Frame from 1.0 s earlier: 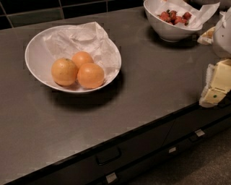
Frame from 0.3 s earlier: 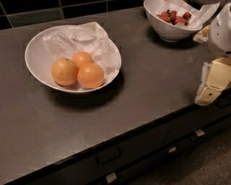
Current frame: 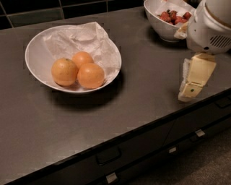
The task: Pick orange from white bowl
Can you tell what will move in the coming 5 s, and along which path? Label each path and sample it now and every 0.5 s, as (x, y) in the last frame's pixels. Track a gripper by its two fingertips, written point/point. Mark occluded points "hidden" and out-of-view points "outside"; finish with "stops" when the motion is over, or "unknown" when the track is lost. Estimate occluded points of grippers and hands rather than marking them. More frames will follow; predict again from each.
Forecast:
robot gripper: (183, 99)/(176, 36) (167, 98)/(158, 36) (148, 96)/(141, 34) (128, 93)/(123, 32) (117, 91)/(112, 32) (110, 90)/(105, 33) (103, 89)/(99, 34) (99, 84)/(95, 41) (95, 79)/(91, 48) (91, 80)/(88, 51) (91, 83)/(88, 53)

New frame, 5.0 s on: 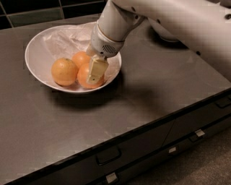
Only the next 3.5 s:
speckled yellowish orange: (65, 72) (65, 72) (65, 72) (65, 72) (65, 72) (65, 73) (69, 75) (75, 78)
robot gripper: (91, 83)/(88, 53) (91, 87)/(88, 59) (91, 88)/(89, 62) (92, 88)/(90, 63) (92, 88)/(90, 63) (92, 87)/(91, 63) (91, 86)/(90, 60) (90, 86)/(87, 57)

